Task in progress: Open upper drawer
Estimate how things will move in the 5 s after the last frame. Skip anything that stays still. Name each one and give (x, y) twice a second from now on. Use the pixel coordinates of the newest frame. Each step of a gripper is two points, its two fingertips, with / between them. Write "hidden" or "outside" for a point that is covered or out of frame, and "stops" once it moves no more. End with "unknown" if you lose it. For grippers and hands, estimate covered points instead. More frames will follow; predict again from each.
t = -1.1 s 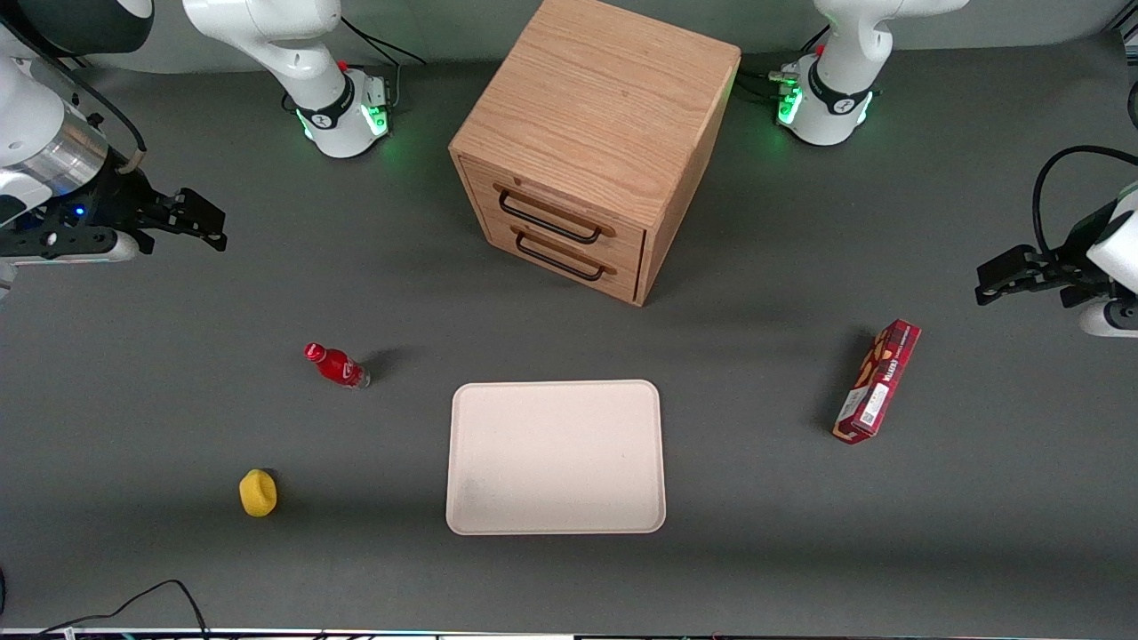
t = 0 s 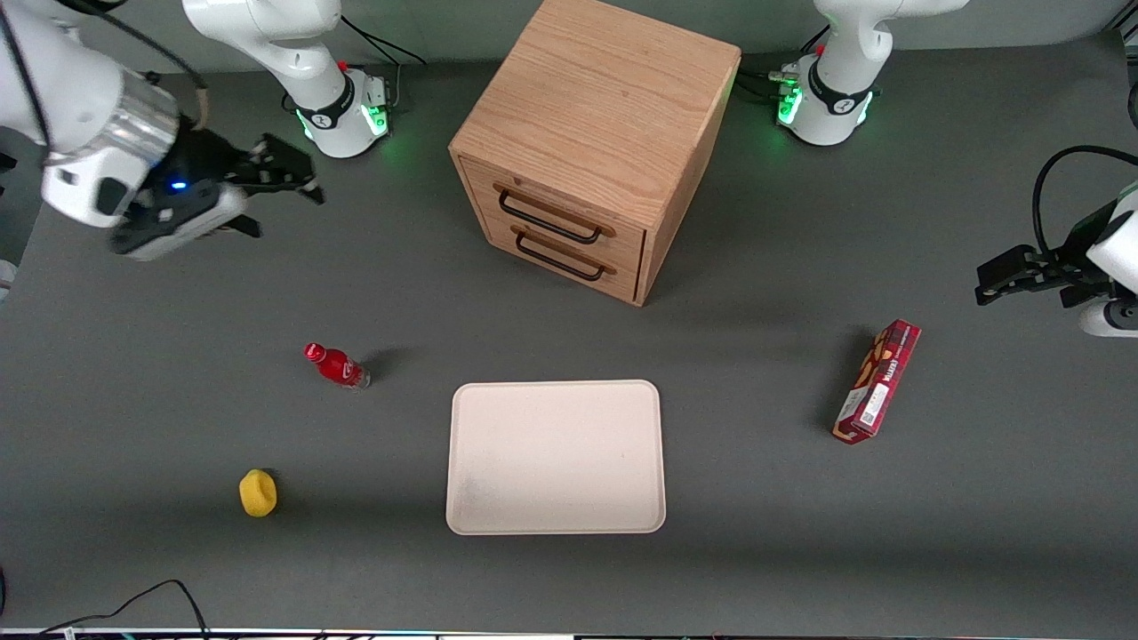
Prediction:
wooden upper drawer with black handle: (583, 148) (583, 148) (583, 148) (583, 148) (583, 148) (578, 159) (557, 201) (545, 224) (529, 254) (514, 283) (514, 283)
gripper: (260, 230)/(318, 199) (415, 259)/(451, 203) (493, 271)/(517, 218) (530, 273)/(552, 222) (539, 270)/(560, 221) (538, 281)/(559, 232) (507, 340)/(532, 292) (484, 366)/(509, 318) (456, 398)/(483, 347) (411, 439)/(438, 383) (319, 396)/(368, 340)

